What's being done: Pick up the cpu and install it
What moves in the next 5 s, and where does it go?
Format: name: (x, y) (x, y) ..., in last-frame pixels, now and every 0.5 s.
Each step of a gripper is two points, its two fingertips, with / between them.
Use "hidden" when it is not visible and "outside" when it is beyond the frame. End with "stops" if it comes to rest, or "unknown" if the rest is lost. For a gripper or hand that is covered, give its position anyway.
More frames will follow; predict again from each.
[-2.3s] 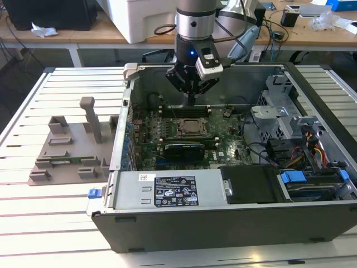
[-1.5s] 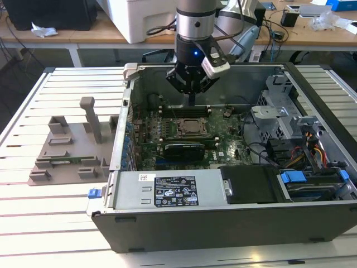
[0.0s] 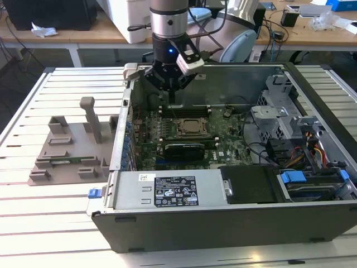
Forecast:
thin metal CPU socket lever: (173, 111) (173, 111) (179, 112) (189, 113) stops
black robot gripper: (171, 104)/(173, 103) (166, 104)/(168, 103) (171, 104)/(173, 103) (184, 104)/(186, 104) (184, 106)/(186, 105) (184, 107)/(187, 107) (185, 109)/(187, 108) (185, 110)/(187, 109) (186, 112)/(189, 111) (188, 114)/(190, 113) (190, 115)/(192, 115)

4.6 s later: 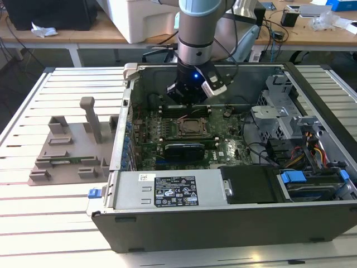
black robot gripper: (189, 114)/(191, 113) (190, 115)/(192, 115) (192, 117)/(194, 116) (193, 118)/(195, 118) (195, 120)/(197, 119) (195, 121)/(197, 120) (196, 121)/(198, 120) (197, 121)/(199, 121) (198, 121)/(200, 121) (198, 119)/(201, 119) (199, 118)/(201, 117)

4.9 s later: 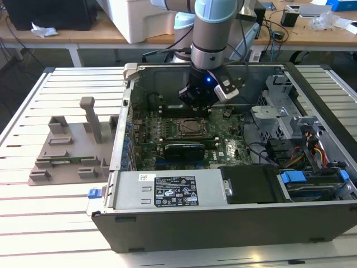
black robot gripper: (199, 117)/(201, 117) (199, 121)/(201, 120) (200, 123)/(202, 122) (201, 122)/(203, 121) (202, 115)/(204, 114) (202, 112)/(205, 112) (202, 116)/(205, 116) (202, 121)/(205, 120) (201, 125)/(203, 124) (194, 129)/(197, 128) (189, 132)/(191, 132)

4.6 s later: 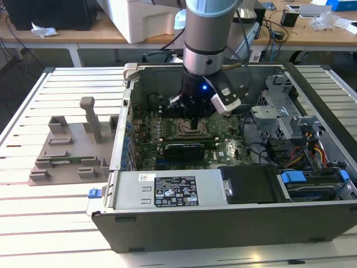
black robot gripper: (193, 130)/(195, 129) (188, 133)/(190, 132) (184, 135)/(186, 135) (181, 137)/(183, 137) (179, 138)/(181, 137) (177, 138)/(180, 138) (176, 139)/(178, 138) (176, 138)/(178, 137) (177, 135)/(180, 134) (181, 132)/(183, 132) (185, 129)/(188, 129)

